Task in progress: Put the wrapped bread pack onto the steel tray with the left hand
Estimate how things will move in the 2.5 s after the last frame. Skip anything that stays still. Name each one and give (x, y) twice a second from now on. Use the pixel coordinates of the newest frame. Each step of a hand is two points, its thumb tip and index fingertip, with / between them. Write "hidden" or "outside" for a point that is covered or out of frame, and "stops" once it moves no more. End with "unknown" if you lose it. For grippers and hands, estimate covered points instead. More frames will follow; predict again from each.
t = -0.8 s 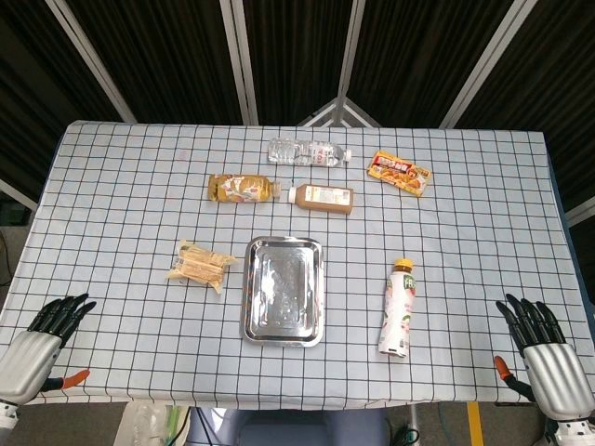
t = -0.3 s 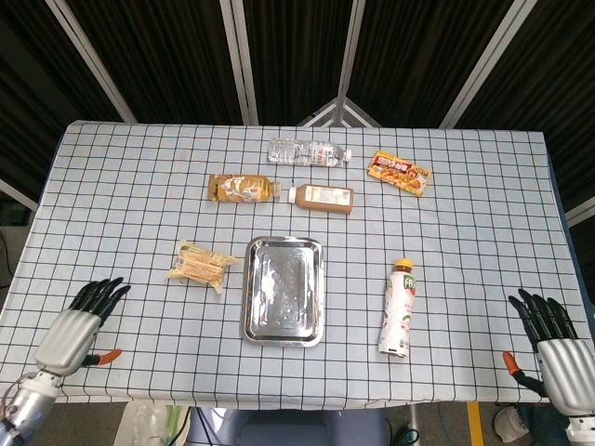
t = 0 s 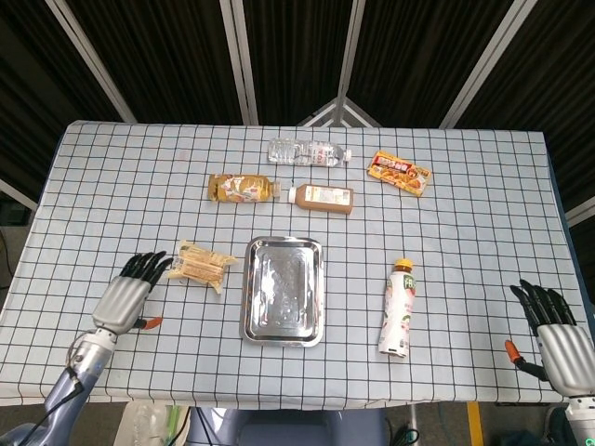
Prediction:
wrapped bread pack: (201, 266) (202, 268) (206, 267) (235, 263) (282, 284) (292, 297)
left robot hand: (161, 320)/(173, 259) (186, 300)/(196, 249) (205, 284)/(214, 241) (230, 276)/(239, 237) (274, 295)/(291, 244) (219, 332)/(237, 270)
right robot hand: (508, 341)/(510, 286) (512, 339)/(517, 283) (514, 337)/(519, 282) (511, 337)/(516, 282) (516, 340)/(520, 284) (519, 346)/(524, 290)

